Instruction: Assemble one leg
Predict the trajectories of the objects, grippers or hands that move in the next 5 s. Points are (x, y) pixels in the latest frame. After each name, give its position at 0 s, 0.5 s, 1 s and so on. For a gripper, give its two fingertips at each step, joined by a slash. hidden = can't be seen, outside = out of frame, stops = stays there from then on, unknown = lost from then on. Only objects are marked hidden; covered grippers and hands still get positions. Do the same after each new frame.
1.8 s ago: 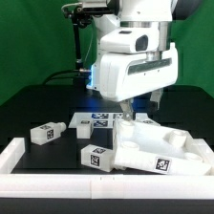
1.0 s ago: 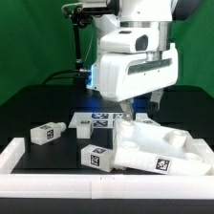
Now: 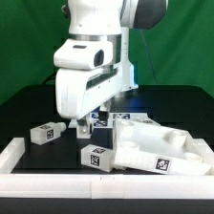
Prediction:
white square tabletop: (157, 147) (157, 147) (157, 147) (158, 146) (157, 146) (157, 146) (157, 146) (157, 148) (158, 152) stops
white threaded leg: (101, 159) (101, 159) (104, 157) (106, 155) (105, 155) (102, 155) (100, 155) (91, 155) (88, 155) (79, 152) (72, 150)
gripper: (87, 131)/(102, 120) (84, 152)/(97, 138) (89, 160)/(104, 146) (92, 157)/(101, 148) (93, 156)/(100, 149) (89, 156)/(96, 149) (84, 156)/(91, 150) (77, 157)/(85, 150) (70, 157)/(76, 150) (67, 157)/(72, 150) (55, 155)/(56, 147)

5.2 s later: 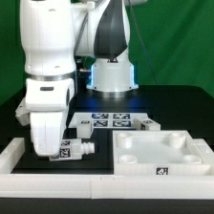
white threaded leg: (70, 149) (79, 129) (82, 124) (86, 117) (94, 118) (102, 121) (111, 124) (110, 125) stops
gripper: (55, 155)/(56, 147) (68, 129)/(65, 124) (69, 130)/(66, 125) (77, 119)/(74, 115) (77, 119)/(74, 115) (99, 117)/(95, 113) (101, 128)/(98, 123) (100, 131)/(95, 121) (119, 111)/(114, 103) (118, 112)/(114, 103) (134, 103)/(147, 97)

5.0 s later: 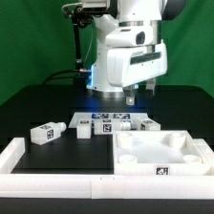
white threaded leg: (147, 126) (147, 126) (147, 126) (147, 126) (147, 126) (147, 126) (147, 126) (147, 126) hidden hidden (153, 126)
gripper: (134, 103)/(147, 97) (130, 102)/(152, 97) (159, 108)/(182, 103) (154, 104)/(177, 97) (154, 108)/(178, 101) (140, 120)/(163, 112) (143, 121)/(167, 115) (146, 126)/(169, 120) (144, 129)/(168, 124) (144, 131)/(166, 126) (151, 130)/(161, 127)

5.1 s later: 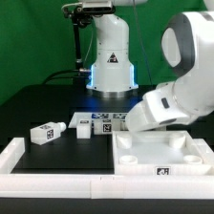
white threaded leg: (153, 126) (162, 109) (166, 96) (166, 99) (173, 109) (185, 118) (196, 126) (199, 128) (197, 133) (194, 138) (195, 142)
gripper: (151, 129)/(161, 126) (161, 98)/(172, 96) (167, 97)/(179, 95) (159, 94)/(172, 90) (168, 106)/(182, 103) (151, 110)/(166, 109) (192, 118)/(206, 116) (192, 117)/(206, 115) (191, 125)/(206, 123) (188, 131)/(202, 129) (187, 132)/(202, 130)

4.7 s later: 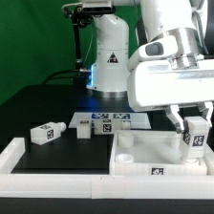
white threaded leg: (194, 140) (196, 142) (199, 142) (200, 142) (200, 142) (201, 142) (198, 144) (195, 144) (198, 141) (201, 139) (202, 139)
gripper: (187, 132)/(202, 130) (183, 133)/(206, 131) (183, 132)/outside (191, 135)/outside (190, 132)/outside (179, 145)/outside (189, 142)/(206, 140) (188, 141)/(206, 142) (197, 137)/(209, 143) (202, 138)/(212, 144) (191, 131)/outside

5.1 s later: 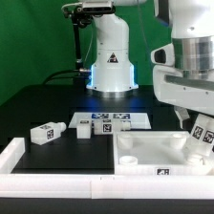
white threaded leg: (202, 138) (202, 138) (201, 138) (200, 138) (200, 138) (198, 142) stops
gripper: (190, 129)/outside (190, 127)/outside (191, 132)/outside (192, 133)/outside (193, 132)/(211, 133) (190, 138)/(207, 142) (199, 139)/(209, 145) (195, 136)/outside (178, 134)/outside (179, 137)/outside (189, 136)/(207, 138)

